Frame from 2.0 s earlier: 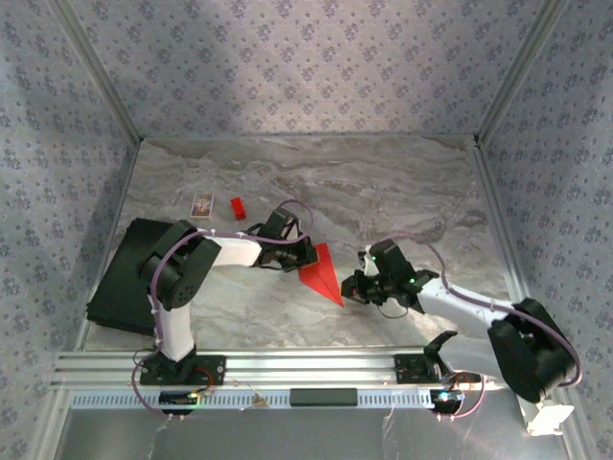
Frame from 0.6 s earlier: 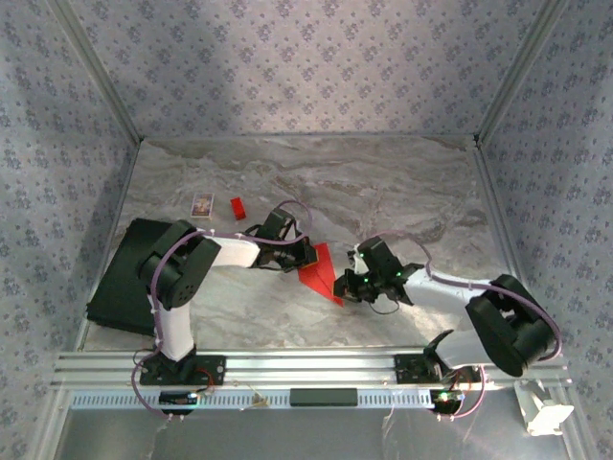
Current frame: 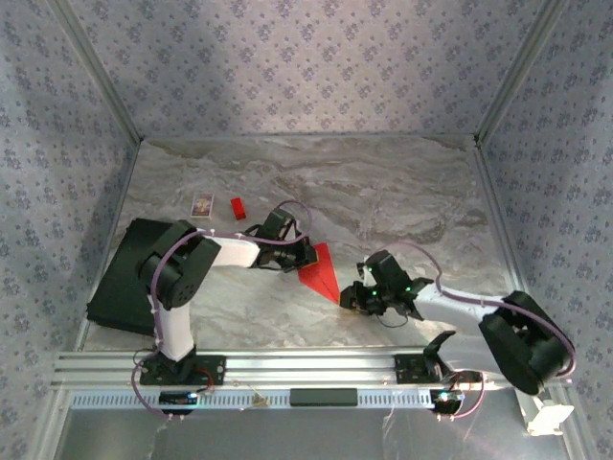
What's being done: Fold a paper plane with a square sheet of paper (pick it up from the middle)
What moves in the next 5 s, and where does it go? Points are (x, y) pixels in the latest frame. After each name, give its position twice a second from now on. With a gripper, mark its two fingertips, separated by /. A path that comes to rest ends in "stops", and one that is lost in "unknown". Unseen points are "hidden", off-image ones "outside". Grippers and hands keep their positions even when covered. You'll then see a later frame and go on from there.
red folded paper: (321, 274) (321, 274) (321, 274) (321, 274) (321, 274) (321, 274) (321, 274) (321, 274) (321, 273) (320, 271) (329, 262)
robot's left gripper: (316, 260)/(316, 260) (316, 260)/(316, 260) (316, 260)/(316, 260) (316, 260)/(316, 260) (316, 260)/(316, 260) (316, 260)/(316, 260) (316, 260)/(316, 260) (316, 260)/(316, 260) (316, 260)/(316, 260) (309, 261)/(316, 257) (298, 252)/(310, 246)
robot's right gripper: (340, 303)/(344, 305) (340, 298)/(349, 304) (340, 299)/(349, 304) (340, 299)/(349, 305) (338, 299)/(349, 305) (337, 299)/(347, 305) (335, 297)/(344, 303) (332, 292)/(340, 297) (333, 291)/(337, 293) (335, 291)/(336, 291) (343, 282)/(344, 282)

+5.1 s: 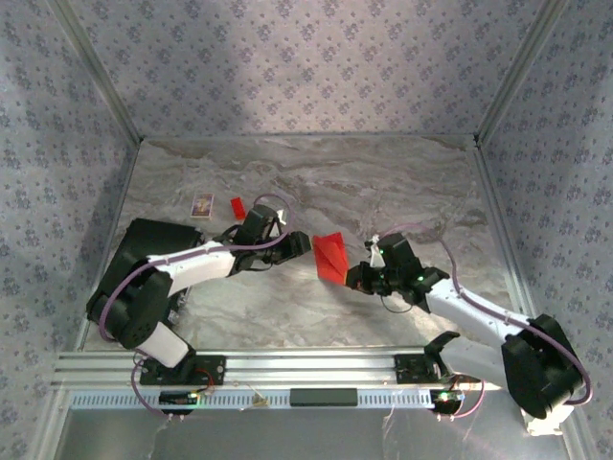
red folded paper: (331, 260) (346, 245) (354, 233) (357, 233) (347, 249) (337, 265) (337, 266) (338, 267) (343, 268) stops
robot's left gripper: (297, 252)/(310, 246) (291, 246)/(304, 240) (283, 246)/(297, 240) (266, 243)/(280, 235) (250, 244)/(264, 235) (249, 248)/(264, 239) (267, 258)/(280, 250) (277, 254)/(288, 248) (279, 255)/(287, 250) (286, 256)/(293, 252) (290, 255)/(297, 252)
robot's right gripper: (345, 280)/(345, 280) (356, 269)/(356, 269) (367, 263)/(367, 263) (374, 260)/(375, 260) (348, 281)/(348, 280) (331, 283)/(346, 277) (343, 268)/(345, 268) (340, 278)/(342, 279) (340, 281)/(342, 283) (347, 279)/(348, 279) (344, 284)/(344, 284)

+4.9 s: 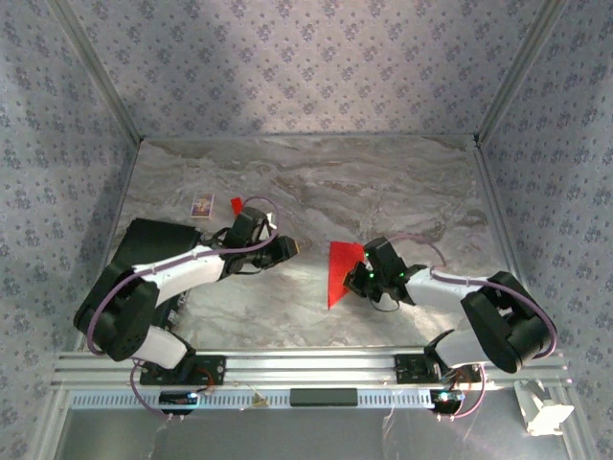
robot's left gripper: (290, 254)/(296, 251) (303, 251)/(309, 249) (332, 253)/(337, 252) (332, 262)/(336, 261) (332, 263)/(335, 262) (332, 263)/(334, 262) (328, 263)/(334, 261) (318, 296)/(330, 296) (317, 300)/(325, 301) (321, 301)/(330, 302) (322, 301)/(327, 302)
robot's right gripper: (346, 284)/(346, 284) (351, 280)/(351, 280) (367, 284)/(367, 284) (365, 284)/(366, 285) (361, 276)/(367, 281) (354, 273)/(354, 274) (346, 281)/(346, 281) stops

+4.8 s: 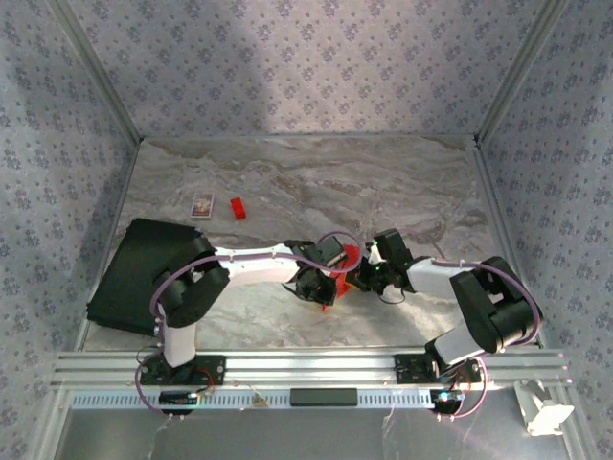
robot's left gripper: (322, 301)/(328, 302) (322, 301)/(324, 301) (323, 302)/(324, 302) (318, 301)/(324, 302) (326, 268)/(331, 268) (331, 269)/(332, 269) stops
robot's right gripper: (345, 280)/(346, 281) (345, 280)/(346, 281) (346, 280)/(346, 281) (346, 280)/(346, 281) (346, 280)/(347, 280) (351, 271)/(354, 274) (359, 272)/(365, 277) (365, 263)/(371, 268) (362, 260)/(368, 265) (357, 265)/(363, 270) (359, 261)/(367, 266)

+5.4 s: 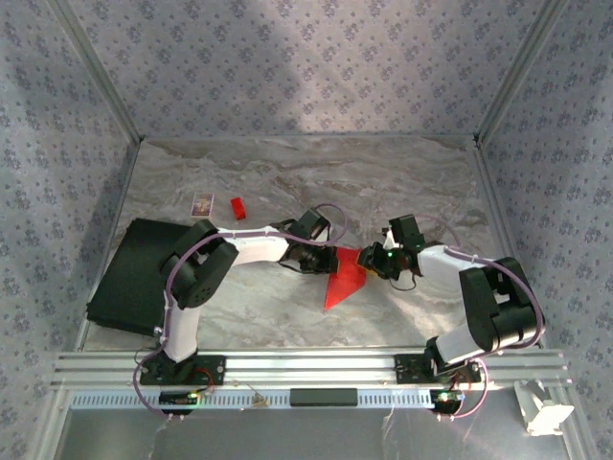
red folded paper: (345, 272) (345, 272) (346, 272) (346, 272) (345, 272) (348, 270) (355, 265) stops
robot's left gripper: (334, 272)/(335, 272) (334, 272)/(335, 272) (334, 272)/(335, 272) (334, 272)/(335, 272) (334, 272)/(335, 272) (320, 271)/(329, 271) (335, 284)/(347, 291) (334, 285)/(345, 294) (334, 288)/(340, 293) (333, 288)/(338, 292) (334, 289)/(336, 290)
robot's right gripper: (359, 263)/(367, 268) (363, 276)/(371, 282) (355, 266)/(361, 272) (355, 266)/(360, 271) (354, 265)/(358, 269) (360, 261)/(360, 261) stops

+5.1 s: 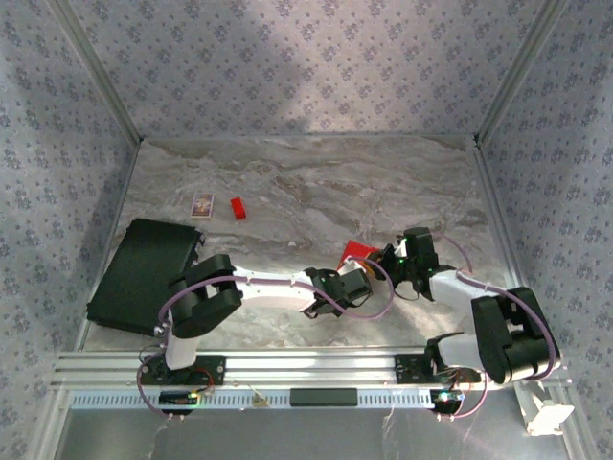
robot's left gripper: (335, 290)/(335, 290) (340, 292)/(340, 292) (347, 291)/(347, 291) (350, 293)/(350, 293) (350, 294)/(350, 294) (349, 293)/(349, 293) (348, 292)/(348, 292) (348, 292)/(348, 292) (343, 294)/(345, 294) (340, 296)/(344, 296) (341, 287)/(347, 286)
robot's right gripper: (364, 262)/(364, 263) (378, 249)/(387, 260) (377, 257)/(385, 266) (364, 269)/(365, 269) (360, 269)/(361, 270) (360, 266)/(360, 266) (356, 264)/(357, 265) stops

